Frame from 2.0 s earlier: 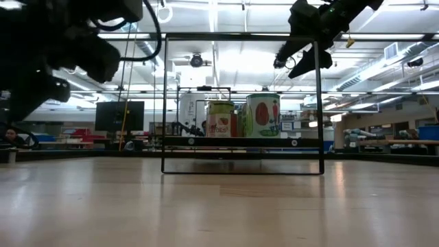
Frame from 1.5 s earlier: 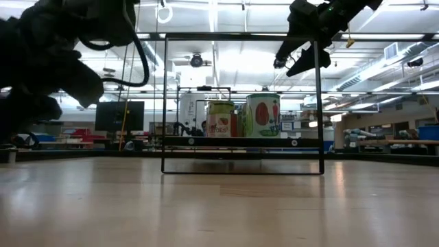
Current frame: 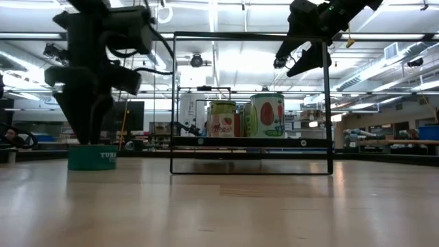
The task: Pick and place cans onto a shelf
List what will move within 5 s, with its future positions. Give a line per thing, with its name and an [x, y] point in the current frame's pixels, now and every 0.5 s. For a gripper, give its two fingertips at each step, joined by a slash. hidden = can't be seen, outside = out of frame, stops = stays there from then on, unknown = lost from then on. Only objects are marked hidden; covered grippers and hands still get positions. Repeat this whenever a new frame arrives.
teal tuna can: [92, 157] [92, 157] [92, 157] [94, 157] [102, 149] [168, 99] [201, 115] [203, 122] [205, 128] [205, 128] [221, 129]
robot's left gripper: [94, 144]/[84, 144] [80, 133]/[65, 127] [81, 159]/[64, 159] [108, 158]/[98, 159] [112, 152]/[103, 153] [173, 108]/[175, 97] [205, 124]/[212, 110] [209, 122]/[218, 112] [201, 107]/[203, 98] [191, 124]/[187, 122] [204, 119]/[209, 122]
robot's right gripper: [277, 59]/[288, 76] [276, 59]/[287, 76] [273, 56]/[284, 73] [272, 54]/[283, 72] [272, 54]/[283, 72] [270, 52]/[281, 70] [268, 49]/[279, 69] stops

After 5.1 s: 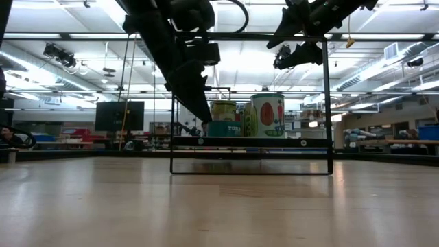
robot's left gripper: [204, 119]/[209, 121] [188, 112]/[192, 117] [170, 78]/[176, 71] [142, 80]/[150, 69] [126, 78]/[130, 72] [124, 91]/[124, 91] stops
robot's right gripper: [268, 49]/[279, 68] [271, 35]/[280, 58] [286, 33]/[292, 59] [302, 46]/[308, 73] [315, 51]/[320, 79] [319, 76]/[323, 105] [320, 89]/[327, 117] [327, 107]/[326, 113] stops

